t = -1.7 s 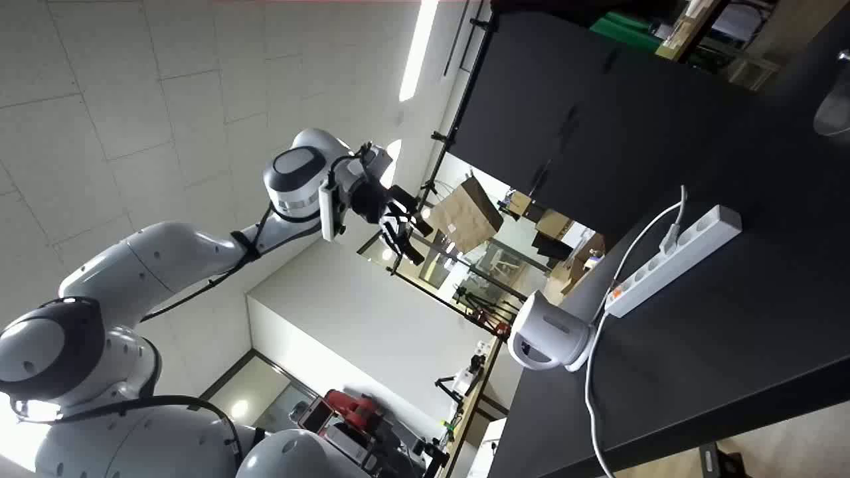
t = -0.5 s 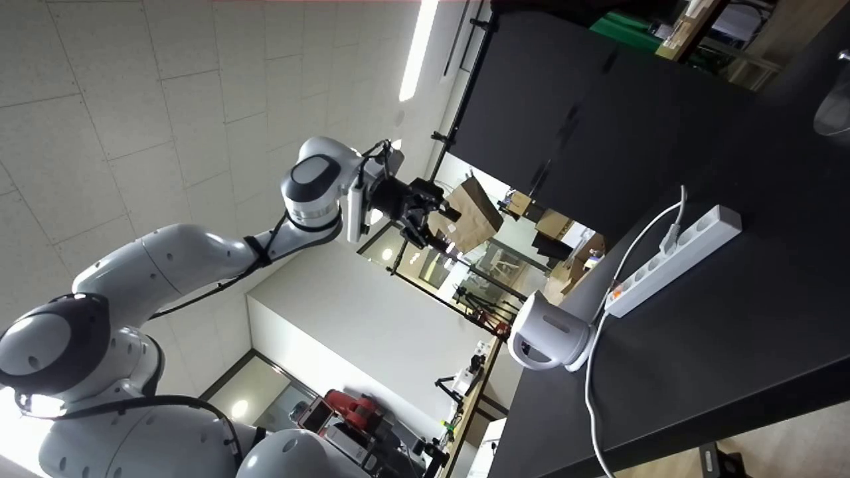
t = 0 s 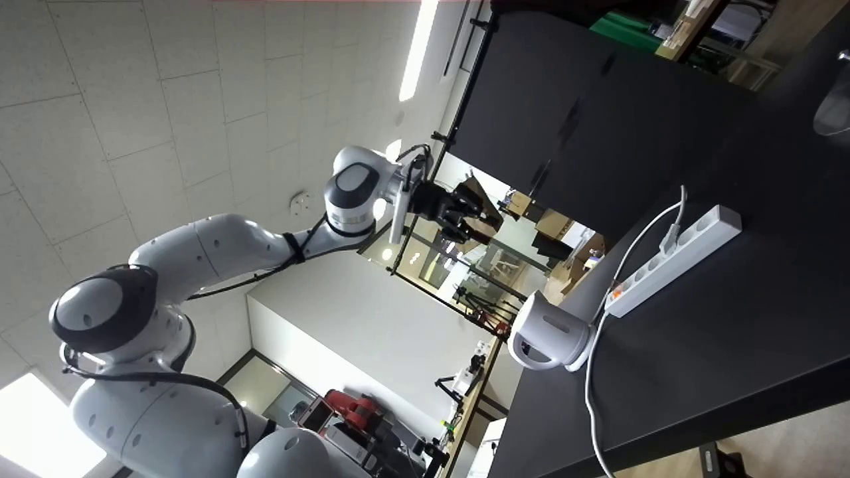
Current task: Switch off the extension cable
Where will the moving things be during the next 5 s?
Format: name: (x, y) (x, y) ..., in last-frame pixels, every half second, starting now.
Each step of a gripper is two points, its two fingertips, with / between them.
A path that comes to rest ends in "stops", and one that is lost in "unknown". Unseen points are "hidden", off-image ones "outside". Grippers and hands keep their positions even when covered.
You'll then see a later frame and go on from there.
gripper: (498, 222)/(489, 240) (514, 231)/(513, 232) (520, 233)/(520, 233) (520, 232)/(520, 233) (523, 234)/(522, 234) (535, 247)/(535, 247) (553, 265)/(553, 265) (566, 276)/(566, 277) (577, 281)/(577, 281) (586, 282)/(586, 283) (588, 283)/(588, 284)

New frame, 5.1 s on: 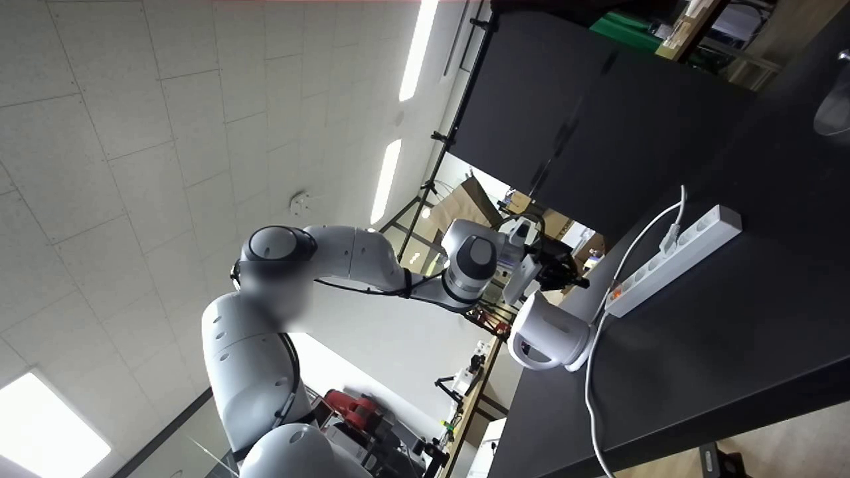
gripper: (588, 283)/(588, 284) (593, 286)/(593, 286) (603, 288)/(603, 288) (610, 290)/(610, 290) (616, 293)/(615, 294) (618, 295)/(618, 295) (619, 294)/(619, 294) (622, 289)/(622, 289) (627, 288)/(627, 289) (626, 290)/(626, 290) (619, 287)/(619, 287)

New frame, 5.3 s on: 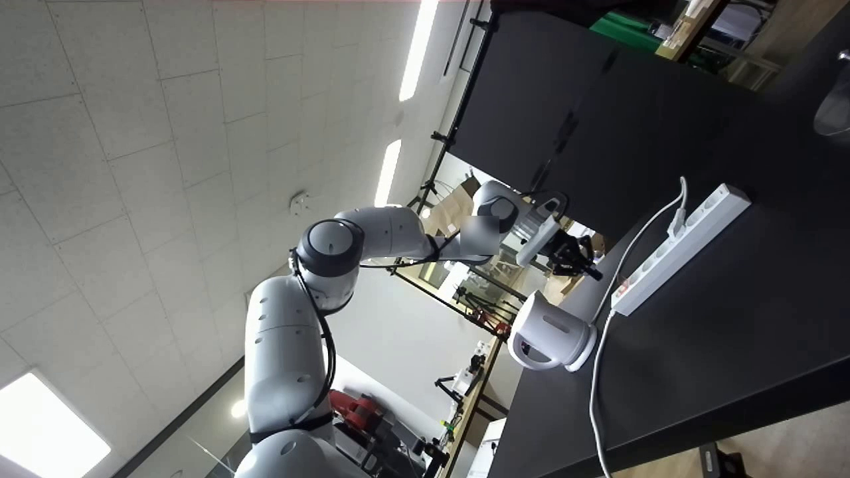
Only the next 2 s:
gripper: (603, 278)/(603, 278) (581, 268)/(581, 268) (583, 260)/(573, 273) (585, 249)/(565, 275) (585, 246)/(565, 273)

